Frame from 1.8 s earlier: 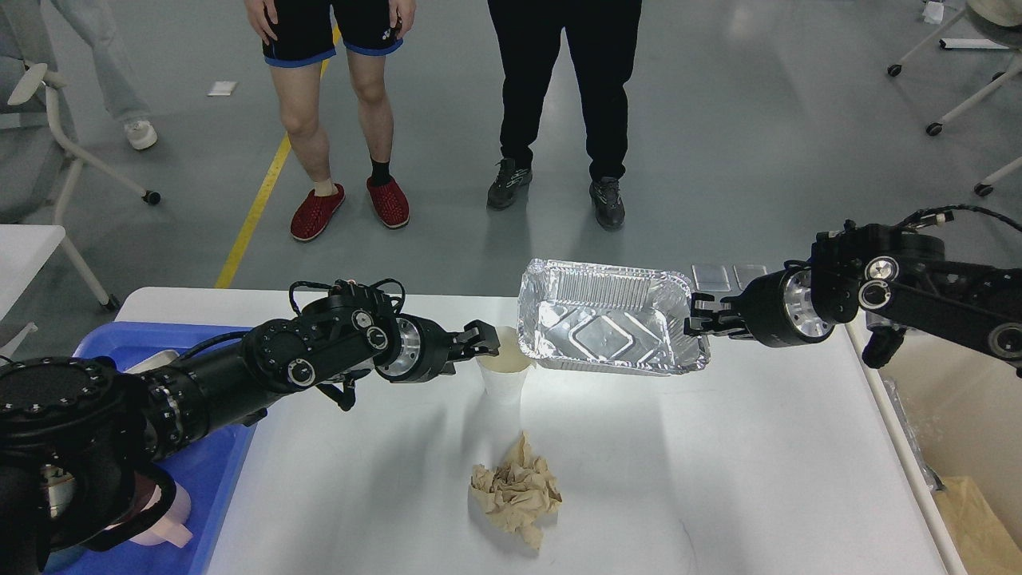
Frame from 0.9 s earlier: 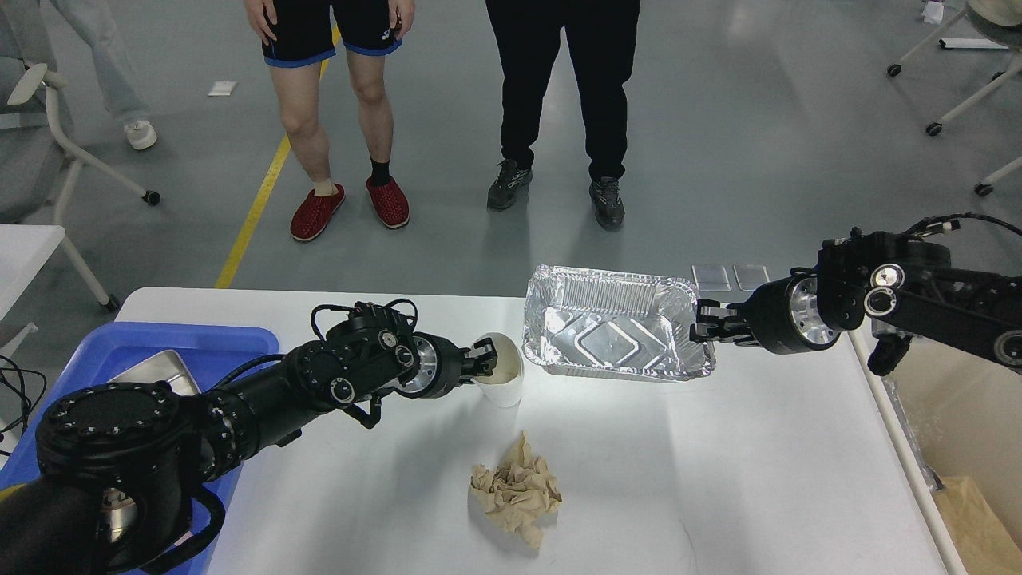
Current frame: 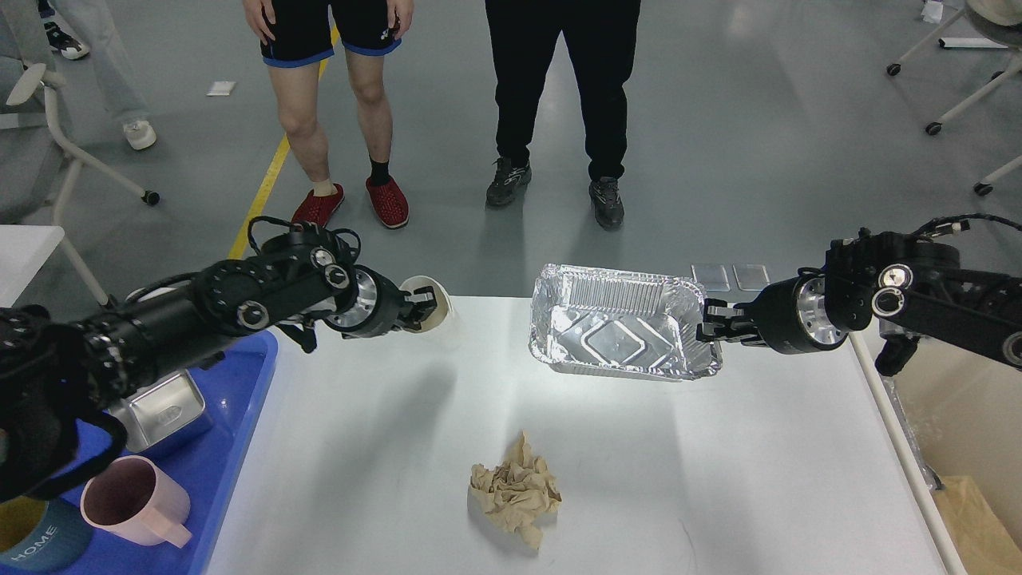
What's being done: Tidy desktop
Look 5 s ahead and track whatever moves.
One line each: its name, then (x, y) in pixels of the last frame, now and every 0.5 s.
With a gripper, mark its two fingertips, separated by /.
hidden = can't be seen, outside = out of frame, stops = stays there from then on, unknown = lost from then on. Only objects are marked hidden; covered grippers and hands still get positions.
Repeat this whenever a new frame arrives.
white paper cup: (430, 308) (385, 251) (375, 169) (472, 177) (610, 264) (633, 305) (645, 305) (656, 303) stops
robot's left gripper: (415, 322)/(415, 322) (360, 254)/(359, 254) (349, 162)/(347, 162) (431, 182)/(428, 182) (597, 267)/(592, 267) (608, 306)/(596, 309) (638, 289)/(588, 305) (650, 235)/(591, 256) (473, 225)/(422, 246) (301, 265)/(250, 289) (327, 305)/(277, 329)

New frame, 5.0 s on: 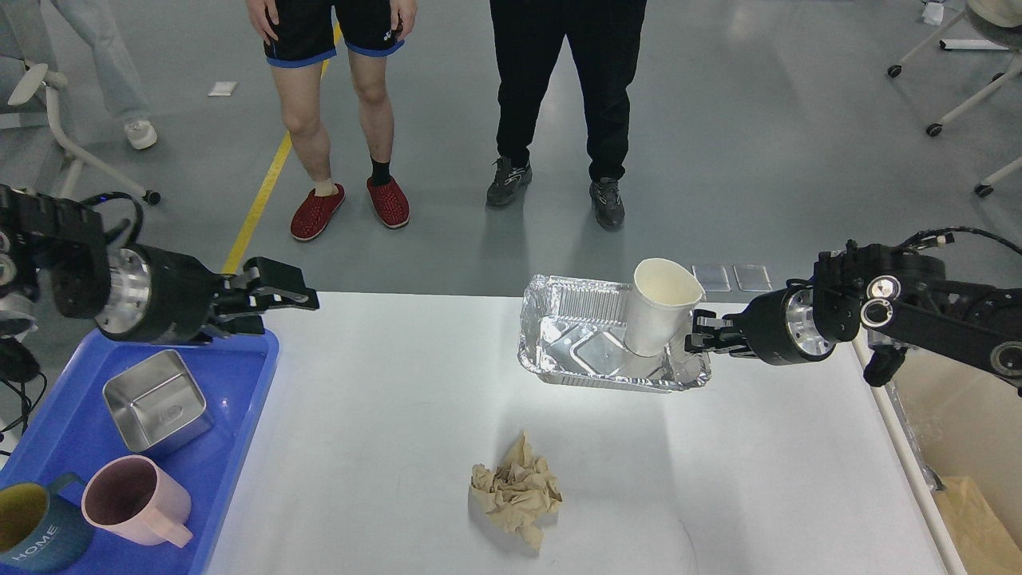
crumpled brown paper: (516, 492) (516, 492) (511, 492) (494, 493) (489, 498) (479, 488) (432, 420) (322, 312) (245, 226) (353, 213) (526, 261)
robot's left gripper: (317, 298)/(267, 322) (463, 388)/(418, 414) (541, 444)/(500, 476) (510, 459)/(466, 487) (495, 477)/(469, 492) (465, 486)/(465, 486) (443, 407)/(443, 407) (311, 274)/(310, 274) (241, 189)/(240, 190) (368, 178)/(366, 179) (529, 225)/(526, 226)

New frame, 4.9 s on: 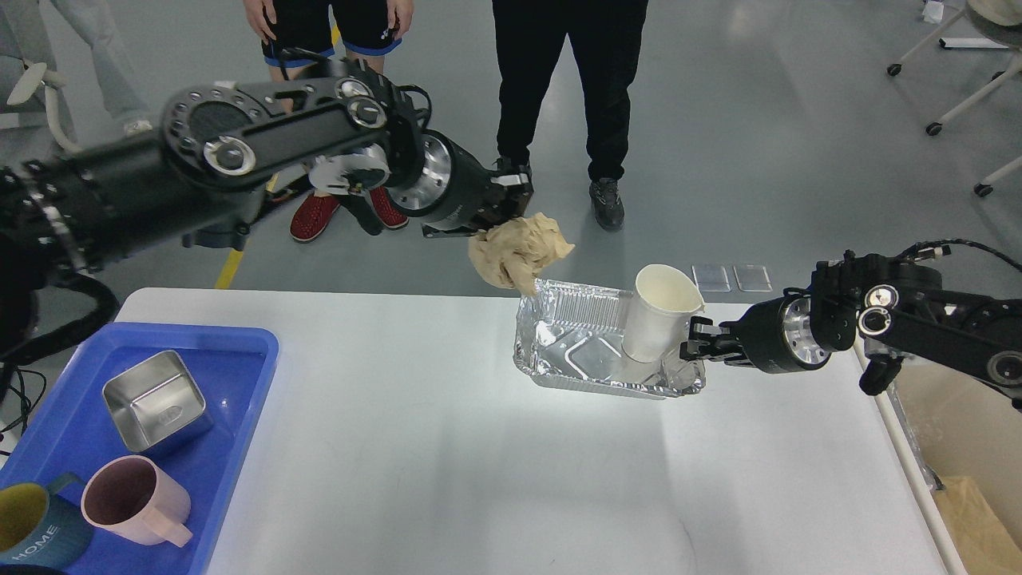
aluminum foil tray: (608, 340) (608, 342) (608, 351) (608, 353) (610, 354) (608, 356) (611, 352) (665, 343) (789, 330) (895, 350) (937, 442)
white paper cup: (659, 311) (661, 310) (639, 314) (622, 313) (617, 314) (613, 317) (617, 313) (674, 308) (807, 303) (917, 335) (949, 429)
crumpled brown paper: (519, 251) (568, 318) (580, 345) (577, 351) (575, 354) (572, 357) (576, 352) (628, 338) (750, 313) (857, 328) (904, 414)
robot's left gripper: (503, 218)/(501, 219) (583, 283)/(566, 291) (587, 270)/(541, 294) (584, 252)/(538, 278) (466, 140)/(452, 198) (299, 131)/(332, 198) (257, 179)/(307, 229) (296, 189)/(342, 237) stops
robot's right gripper: (678, 348)/(678, 348) (678, 348)/(678, 348) (678, 347)/(678, 347) (677, 348)/(677, 348) (678, 348)/(678, 348) (676, 351)/(676, 351) (679, 348)/(679, 348) (691, 337)/(691, 337) (818, 322)/(818, 322) (1014, 396)/(1014, 396) outside

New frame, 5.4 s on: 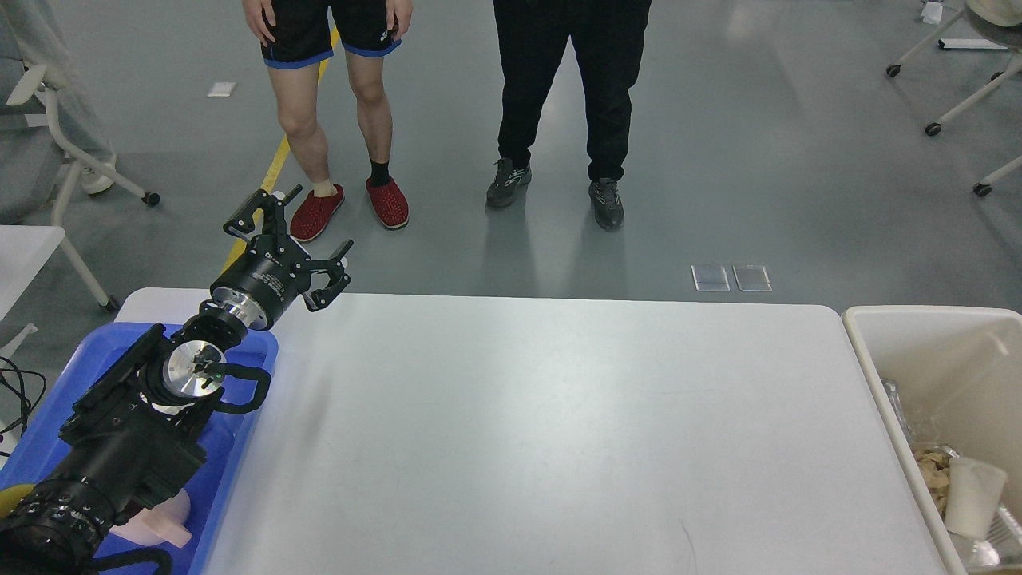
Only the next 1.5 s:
white paper cup: (973, 497) (984, 555) hidden hidden
robot's right gripper: outside outside (937, 196)/(902, 256) (825, 115)/(772, 169)

